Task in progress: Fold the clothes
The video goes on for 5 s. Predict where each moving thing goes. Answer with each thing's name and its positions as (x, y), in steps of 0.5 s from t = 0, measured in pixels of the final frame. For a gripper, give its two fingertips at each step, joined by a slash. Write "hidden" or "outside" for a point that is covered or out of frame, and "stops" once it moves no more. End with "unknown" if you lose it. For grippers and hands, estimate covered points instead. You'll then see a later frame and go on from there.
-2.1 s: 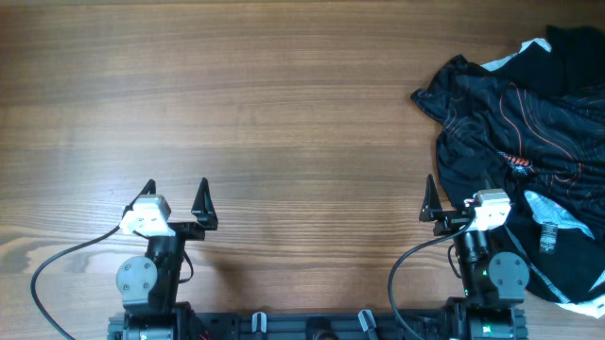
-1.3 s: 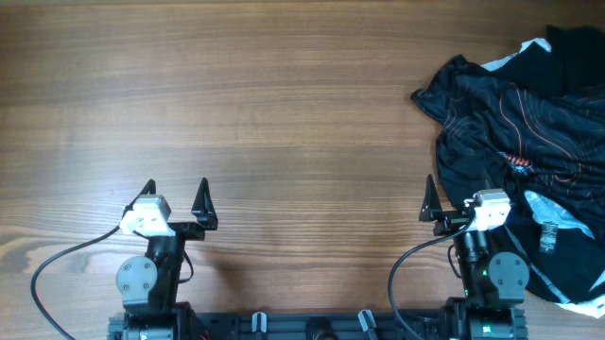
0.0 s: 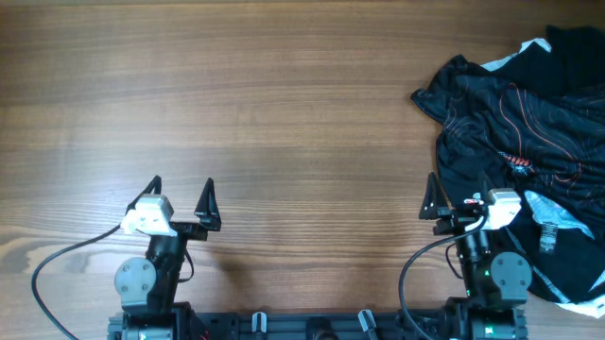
black jersey with contour lines: (527, 156) (527, 156) (526, 156) (507, 156) (437, 156) (434, 159) (434, 159) (386, 151) (326, 141) (285, 139) (270, 143)
robot's left gripper: (158, 177)/(207, 179) (161, 138)/(206, 130) (162, 137)/(207, 129) (163, 139)/(208, 131) (170, 134)/(214, 128) (246, 157)/(282, 157) (289, 167)/(290, 167) (125, 97)/(164, 77) (224, 185)/(261, 164) (232, 171)/(233, 171) (118, 185)/(144, 147)
robot's right gripper: (432, 175)/(480, 174) (428, 138)/(477, 140) (430, 139)/(456, 144) (400, 160)/(401, 160) (263, 144)/(300, 128) (382, 144)/(426, 147) (383, 151)/(428, 154) (385, 152)/(430, 155) stops

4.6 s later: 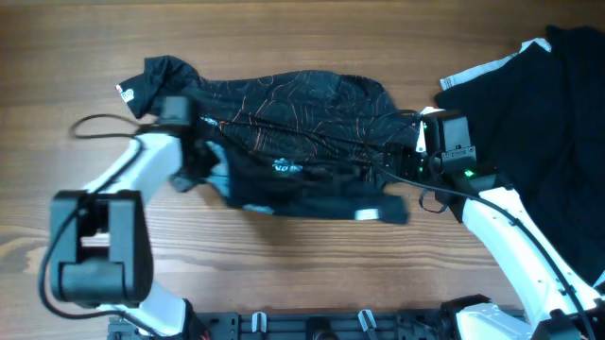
black jersey with contour lines: (282, 142) (267, 143) (252, 144) (248, 147) (246, 159) (245, 158) (243, 155) (243, 155) (243, 155) (243, 133) (244, 111)
robot's left gripper: (200, 174)/(200, 174) (143, 200)/(171, 163) (200, 229)/(225, 206) (200, 227)/(200, 227) (125, 224)/(125, 224) (134, 215)/(134, 215) (134, 214)/(134, 214) (134, 213)/(134, 213) (133, 213)/(134, 212) (134, 213)/(134, 212) (100, 127)/(100, 127)
robot's right gripper: (387, 154)/(432, 157) (388, 154)/(433, 157) (388, 156)/(434, 159) (390, 164)/(435, 169) (368, 182)/(405, 191) (376, 174)/(379, 175) (383, 170)/(416, 178) (376, 203)/(408, 212) (363, 205)/(380, 205) (379, 210)/(380, 210) (419, 110)/(420, 110)

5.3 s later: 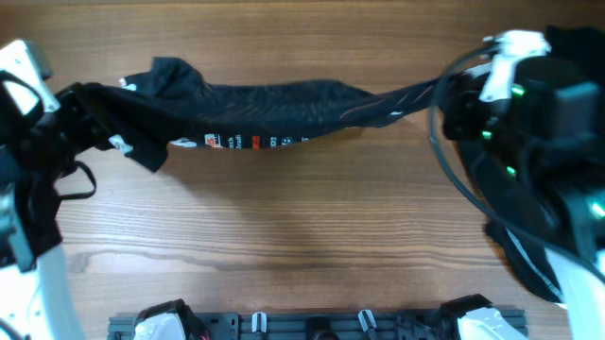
black jersey with contour lines: (246, 113) (262, 78) (278, 43) (290, 61) (300, 93) (299, 114) (295, 111) (292, 107) stops
robot's left gripper: (89, 94)/(89, 94) (84, 53)/(84, 53) outside outside (186, 156)/(186, 156) (173, 208)/(173, 208) (165, 168)/(165, 168) (165, 123)/(170, 120) (188, 160)/(197, 154) (223, 175)/(231, 174) (222, 120)/(223, 120)
robot's right gripper: (468, 88)/(469, 88) (493, 59)/(494, 59) outside outside (465, 145)/(465, 145) (455, 210)/(455, 211) (452, 152)/(453, 152) (428, 111)/(432, 112) (424, 138)/(445, 145) (423, 151)/(441, 157) (423, 151)/(441, 157)

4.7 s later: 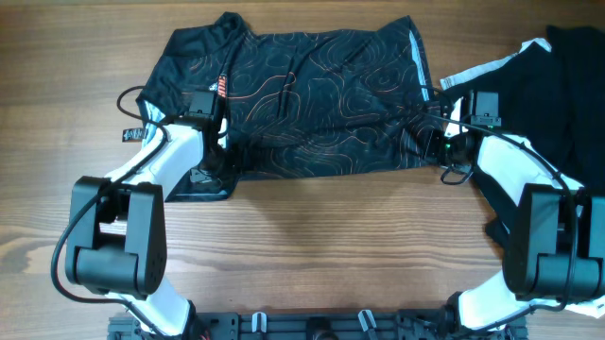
black jersey with contour lines: (290, 107) (290, 107) (290, 107) (293, 103) (292, 103) (291, 103) (283, 134) (281, 144) stops
robot's left gripper: (228, 175)/(228, 175) (213, 99)/(226, 97) (217, 179)/(232, 177) (223, 133)/(223, 133) (174, 132)/(215, 122) (167, 160)/(181, 152) (149, 195)/(149, 195) (129, 179)/(156, 160) (135, 75)/(172, 59) (163, 57)/(195, 51) (180, 65)/(180, 65)
robot's right gripper: (423, 151)/(441, 157) (423, 151)/(441, 158) (423, 151)/(442, 158) (423, 152)/(442, 158) (424, 152)/(442, 158) (424, 152)/(443, 158) (429, 198)/(430, 198) (422, 176)/(435, 182) (413, 141)/(452, 156) (412, 144)/(450, 160) (415, 146)/(445, 159)

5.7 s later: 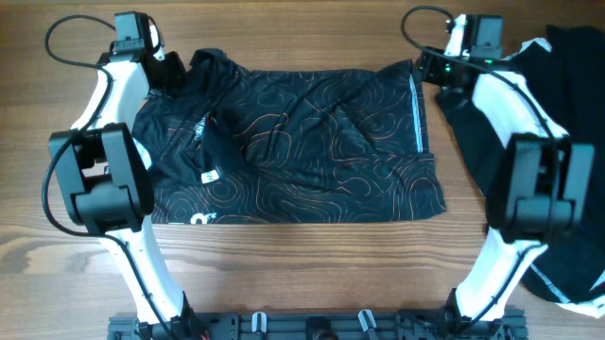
black jersey with contour lines: (282, 146) (282, 146) (280, 147) (279, 167) (281, 170) (283, 173) (285, 177) stops
robot's left gripper: (177, 78)/(177, 78) (180, 68)/(180, 68) (159, 66)/(159, 66) (134, 119)/(134, 119) (147, 160)/(147, 160) (150, 180)/(150, 180) (220, 131)/(235, 126) (222, 134)/(239, 130) (230, 138)/(230, 138) (235, 156)/(235, 156) (247, 164)/(259, 163)
robot's right gripper: (416, 59)/(445, 66) (399, 64)/(399, 64) (408, 68)/(410, 68) (432, 123)/(432, 124) (449, 159)/(450, 159) (442, 181)/(457, 182) (435, 174)/(457, 176) stops

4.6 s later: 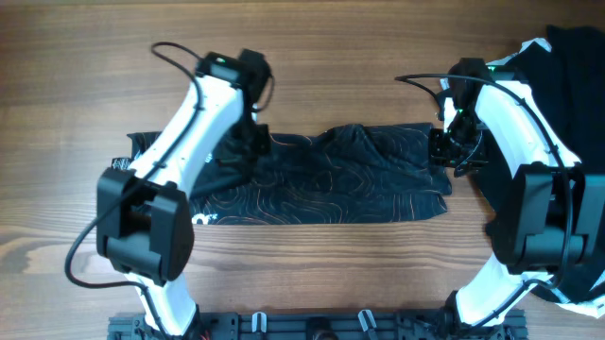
robot's left gripper: (246, 169)/(246, 169) (233, 153)/(245, 151) (218, 141)/(230, 137) (218, 141)/(231, 137) (217, 141)/(231, 137) (217, 141)/(231, 137) (217, 141)/(231, 137) (217, 141)/(231, 137) (217, 141)/(231, 136) (217, 141)/(231, 137) (215, 148)/(231, 143)
robot's right gripper: (434, 172)/(456, 174) (431, 157)/(455, 159) (424, 128)/(440, 130) (428, 139)/(429, 139) (436, 142)/(445, 143) (442, 155)/(443, 155) (439, 159)/(451, 161) (437, 160)/(445, 162) (441, 159)/(442, 159) (458, 178)/(458, 178) (443, 170)/(465, 174)

